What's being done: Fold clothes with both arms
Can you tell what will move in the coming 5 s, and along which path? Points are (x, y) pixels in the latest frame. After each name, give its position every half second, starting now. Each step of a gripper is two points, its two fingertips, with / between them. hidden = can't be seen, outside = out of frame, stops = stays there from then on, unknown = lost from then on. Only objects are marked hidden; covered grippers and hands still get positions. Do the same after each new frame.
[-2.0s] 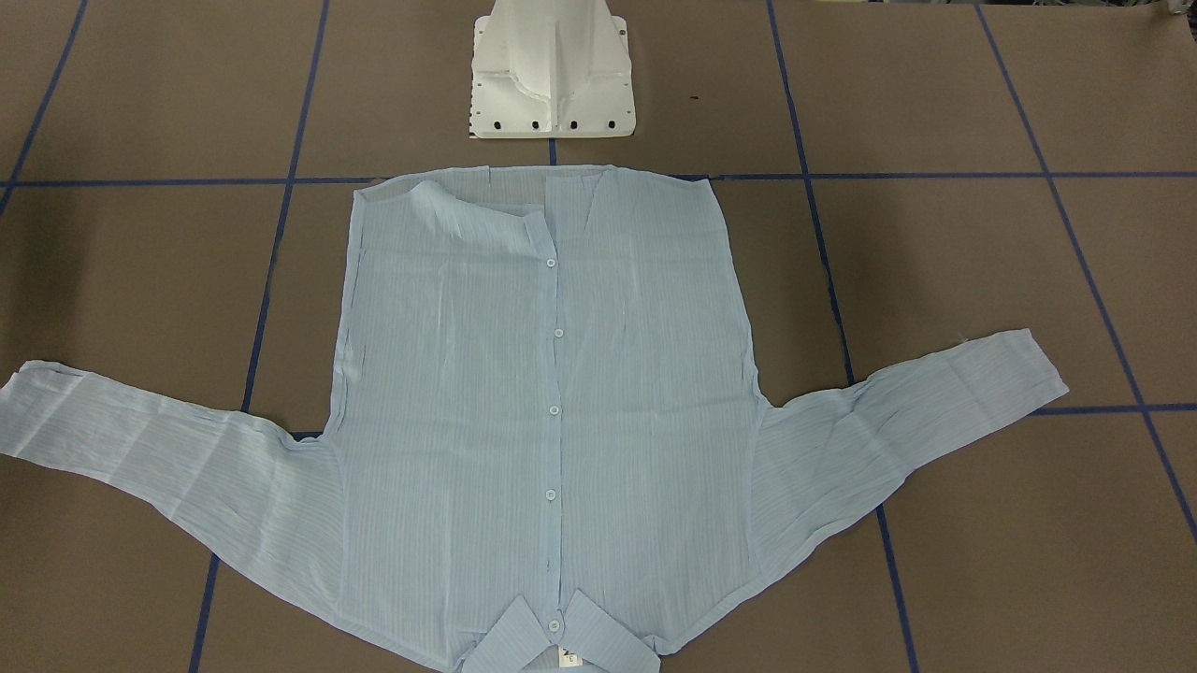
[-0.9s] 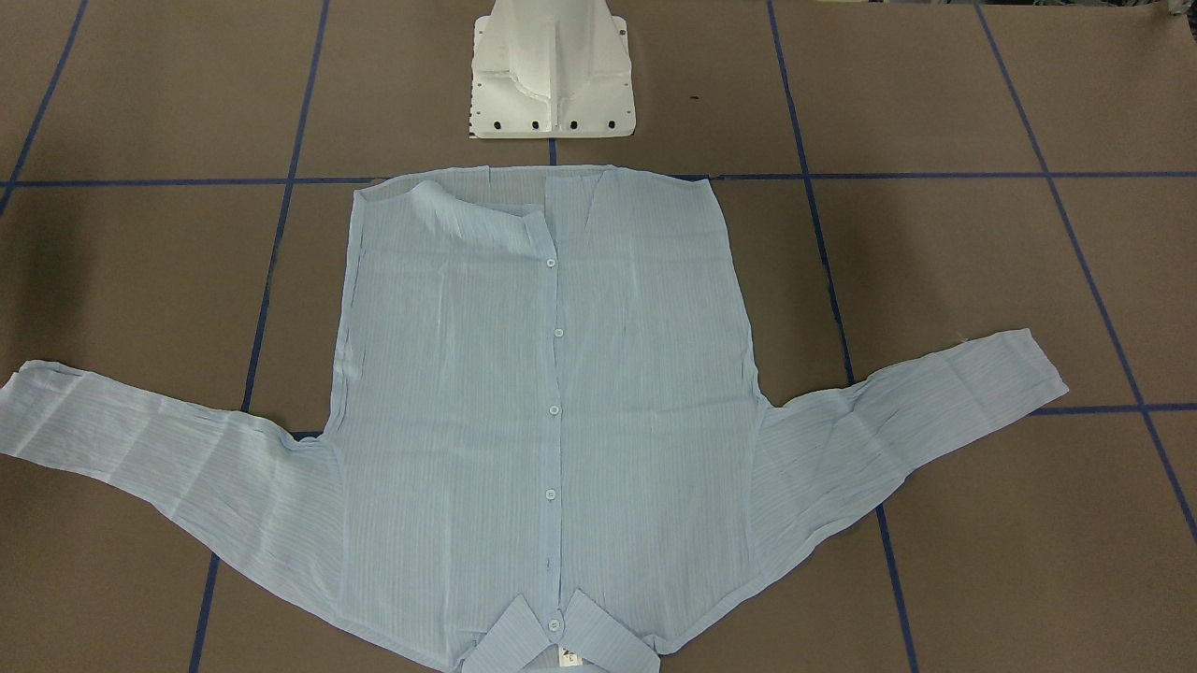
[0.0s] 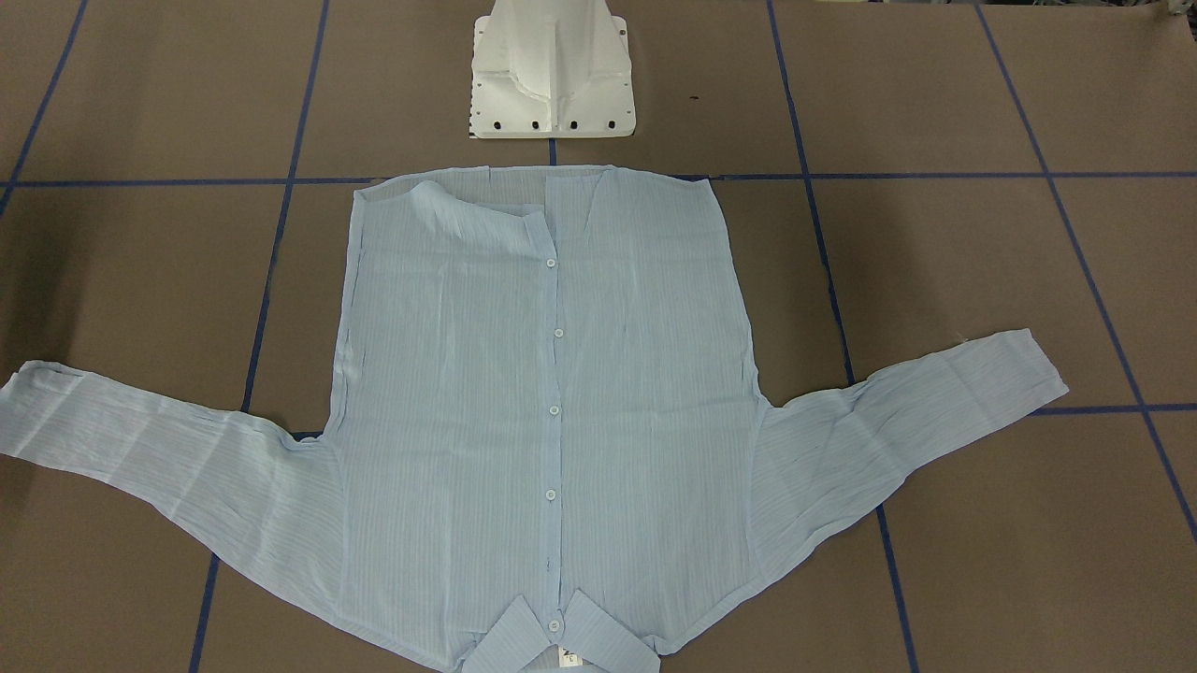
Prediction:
light blue button-up shirt: (541, 423) (541, 423) (541, 423) (539, 423) (537, 423) (550, 423) (569, 424) (580, 423) (587, 422) stops
robot's right gripper: outside outside (10, 424)/outside (12, 426)/outside outside (21, 441)/(20, 441) (231, 448)/(231, 448) (432, 468)/(431, 468) (587, 473)/(586, 473) (631, 464)/(629, 463) (663, 459)/(633, 447)

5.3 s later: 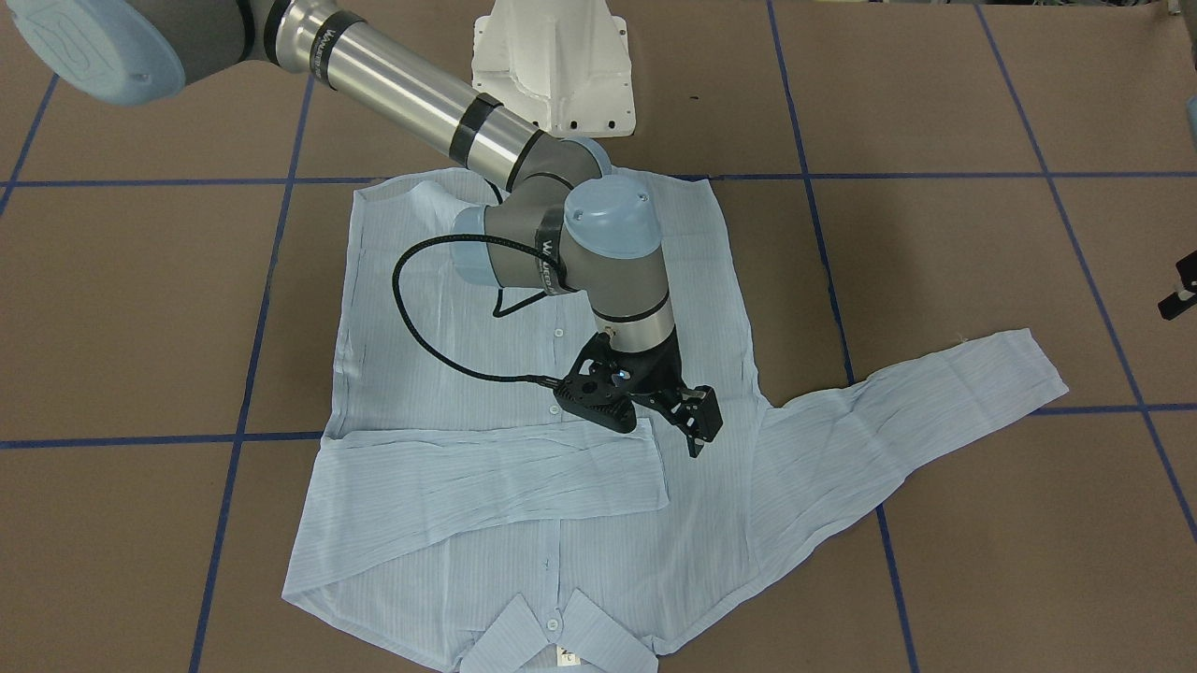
robot's left gripper: outside/(1163, 315) (1101, 359)/(1035, 340) (1073, 351)/(1011, 342) (1087, 333)/(1030, 331) (1086, 354)/(1030, 353) (1085, 375)/(1031, 373) (1082, 384)/(1030, 383) (1077, 385)/(1028, 385) (1072, 385)/(1031, 386) (1063, 386)/(1036, 386) (1041, 388)/(1040, 388)
robot's right gripper: (692, 452)/(633, 429) (685, 418)/(622, 397) (581, 362)/(522, 343) (490, 346)/(434, 330) (454, 342)/(399, 326) (451, 342)/(396, 326) stops

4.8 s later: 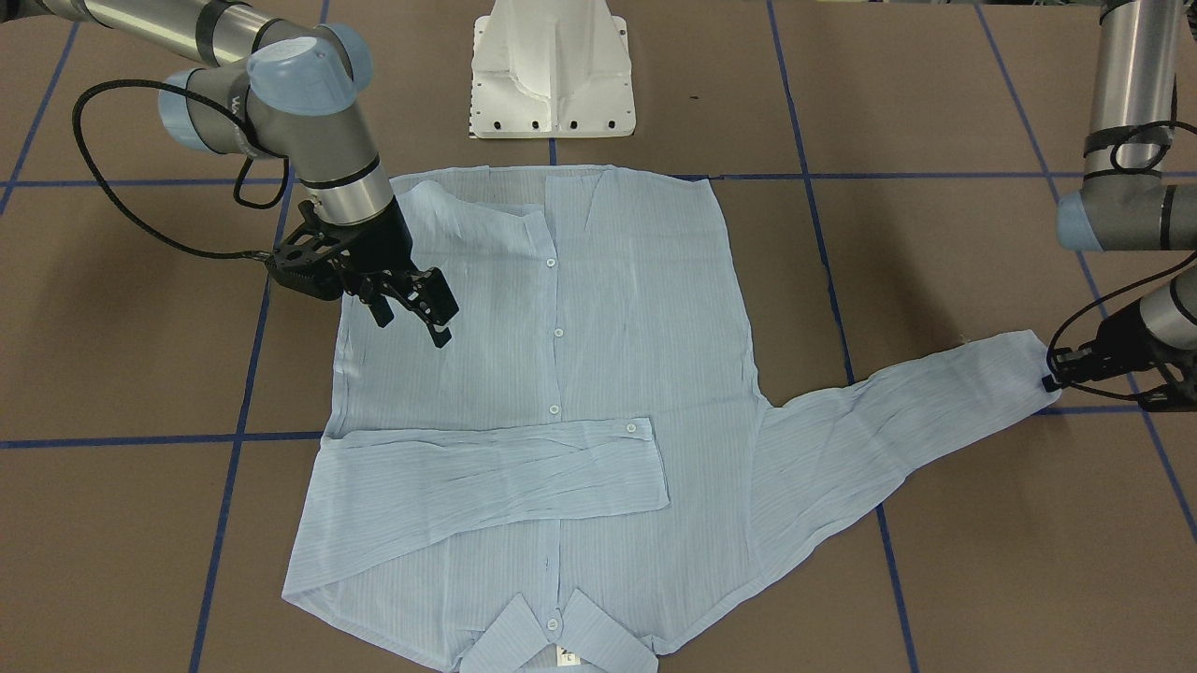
light blue button-up shirt: (591, 421) (579, 421) (567, 422) (553, 422) (537, 421) stops
robot's left gripper: (1051, 387)/(1043, 387) (1025, 390)/(1024, 390) (850, 374)/(850, 374) (600, 339)/(600, 339) (480, 359)/(479, 360) (453, 380)/(452, 380) (447, 373)/(416, 384) (522, 346)/(459, 361) (631, 306)/(569, 305) (685, 290)/(622, 280) (690, 291)/(627, 281)
robot's right gripper: (442, 344)/(390, 325) (428, 346)/(376, 328) (355, 358)/(297, 340) (254, 361)/(191, 346) (208, 357)/(143, 344) (204, 359)/(138, 346) (203, 360)/(138, 346) (237, 346)/(176, 332) (332, 292)/(282, 279) (379, 219)/(339, 203) (372, 202)/(333, 185)

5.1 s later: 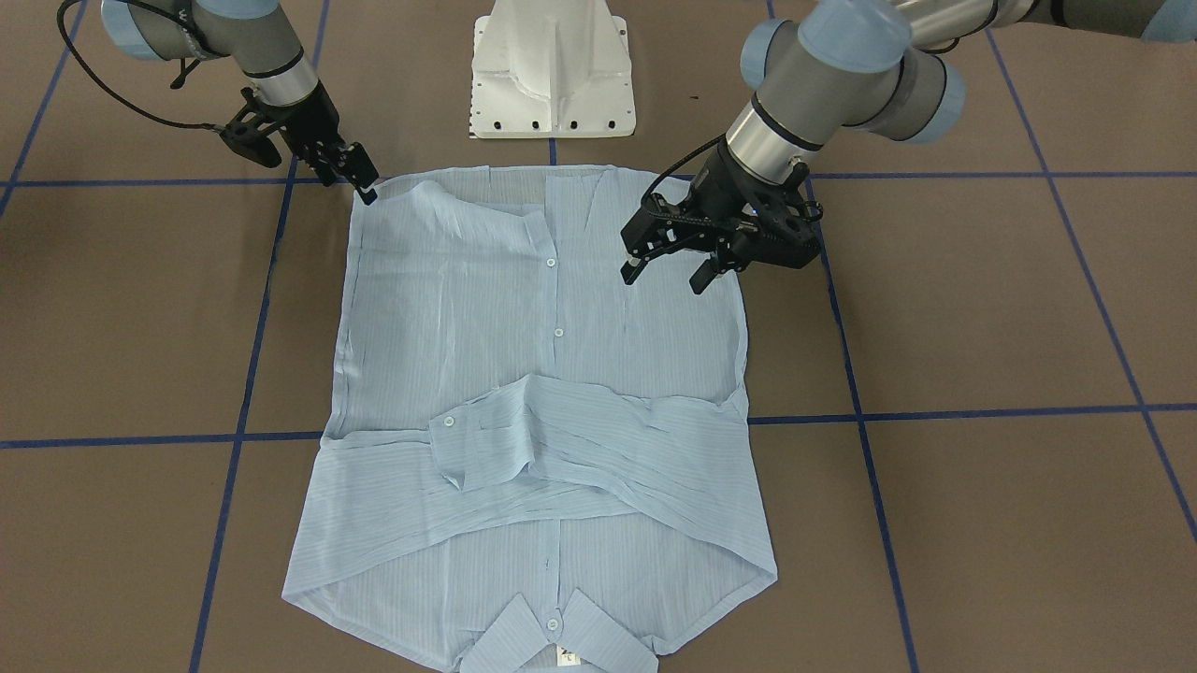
robot's left gripper: (690, 291)/(627, 281) (692, 291)/(629, 281) (694, 291)/(632, 282) (701, 288)/(639, 279) (732, 247)/(676, 242) (726, 213)/(675, 215) (713, 190)/(667, 196) (714, 189)/(675, 195) (712, 188)/(680, 195) (697, 192)/(692, 193) (686, 161)/(685, 161)
robot's right gripper: (372, 203)/(333, 186) (375, 203)/(340, 188) (373, 203)/(353, 195) stops

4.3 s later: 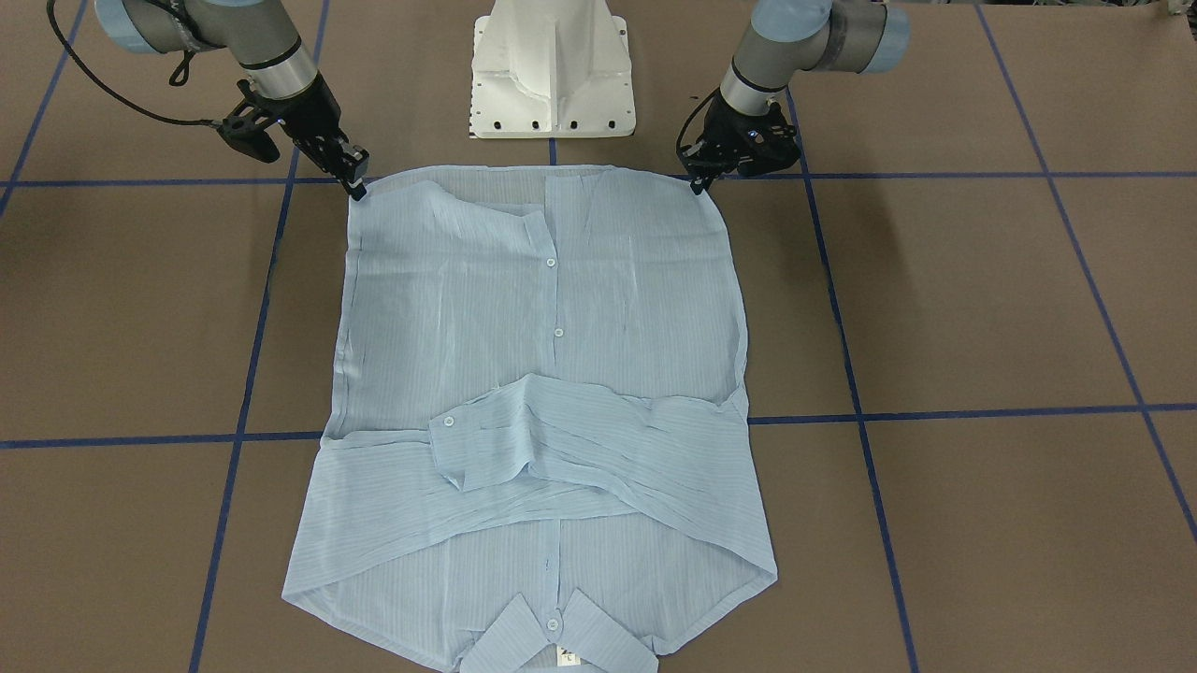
light blue button-up shirt: (537, 421) (535, 406) (532, 392) (532, 401) (535, 447) (536, 460) (537, 471) (539, 482) stops
robot's left gripper: (699, 192)/(691, 194) (689, 178)/(689, 179) (678, 113)/(678, 113) (695, 120)/(695, 120) (733, 255)/(733, 255) (757, 355)/(757, 355) (769, 437)/(769, 437) (783, 483)/(783, 483) (780, 501)/(780, 501) (777, 513)/(777, 514) (785, 511)/(773, 518)
robot's right gripper: (361, 198)/(361, 198) (361, 197)/(361, 197) (345, 170)/(345, 170) (315, 171)/(315, 171) (327, 273)/(327, 272) (296, 374)/(295, 374) (304, 440)/(304, 440) (316, 500)/(316, 500) (313, 523)/(312, 523) stops

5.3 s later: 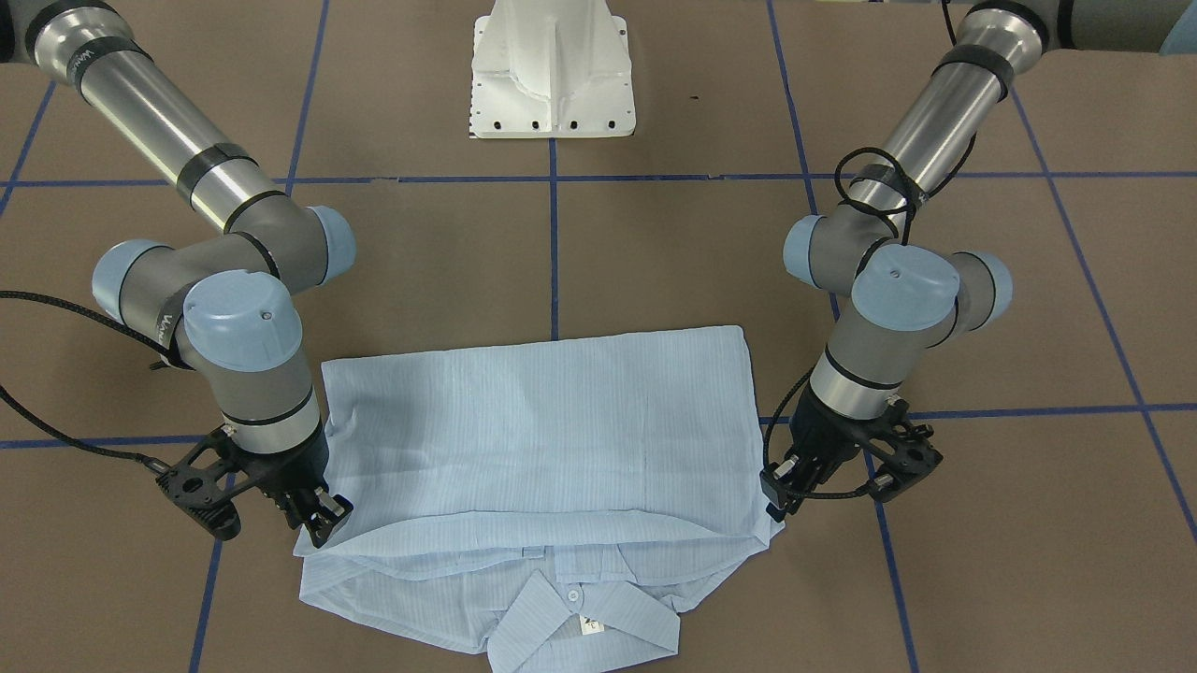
light blue button-up shirt: (537, 486) (537, 486) (537, 486) (537, 486) (537, 486) (523, 440) (503, 371) (484, 307) stops
robot's left gripper: (786, 511)/(774, 518) (787, 510)/(774, 517) (789, 509)/(777, 516) (791, 509)/(779, 516) (790, 508)/(778, 515) (787, 507)/(775, 513) (775, 496)/(762, 503) (754, 425)/(742, 429) (714, 341)/(699, 345) (692, 301)/(671, 309) (687, 300)/(665, 310)
robot's right gripper: (320, 538)/(304, 526) (335, 494)/(285, 459) (339, 424)/(298, 394) (351, 403)/(313, 375) (357, 392)/(331, 371) (340, 359)/(340, 359) (372, 237)/(372, 237) (412, 96)/(406, 92) (425, 103)/(389, 80) (409, 168)/(368, 137) (410, 198)/(369, 166)

